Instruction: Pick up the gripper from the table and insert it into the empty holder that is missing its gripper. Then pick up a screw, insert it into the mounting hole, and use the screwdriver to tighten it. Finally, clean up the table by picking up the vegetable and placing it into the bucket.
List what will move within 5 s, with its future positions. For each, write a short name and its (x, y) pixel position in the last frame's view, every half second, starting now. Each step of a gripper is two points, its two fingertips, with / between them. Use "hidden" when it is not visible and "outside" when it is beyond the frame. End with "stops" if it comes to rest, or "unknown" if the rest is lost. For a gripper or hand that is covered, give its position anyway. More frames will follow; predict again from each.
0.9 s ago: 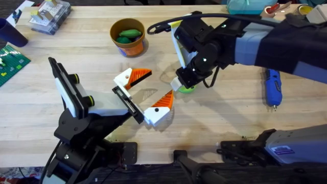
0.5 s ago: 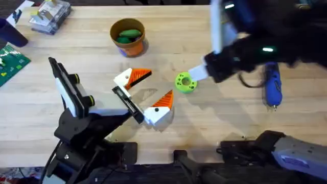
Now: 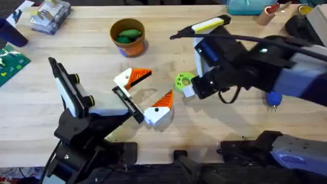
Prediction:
robot's right gripper: (189, 91)/(198, 87) (187, 94)/(196, 90) (186, 91)/(194, 87) (184, 90)/(193, 86) (185, 91)/(194, 87) (190, 89)/(190, 89) (190, 89)/(190, 89) (193, 84)/(193, 84) (184, 44)/(184, 44) (147, 49)/(147, 49) (131, 65)/(131, 65)

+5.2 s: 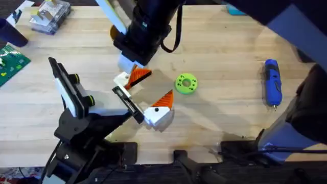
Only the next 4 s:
robot's right gripper: (129, 70)/(129, 70) (128, 74)/(128, 74) (130, 76)/(130, 76) (131, 77)/(131, 77) (129, 75)/(129, 75) (126, 76)/(126, 76) (129, 78)/(129, 78) (133, 82)/(133, 82) (133, 82)/(133, 82)

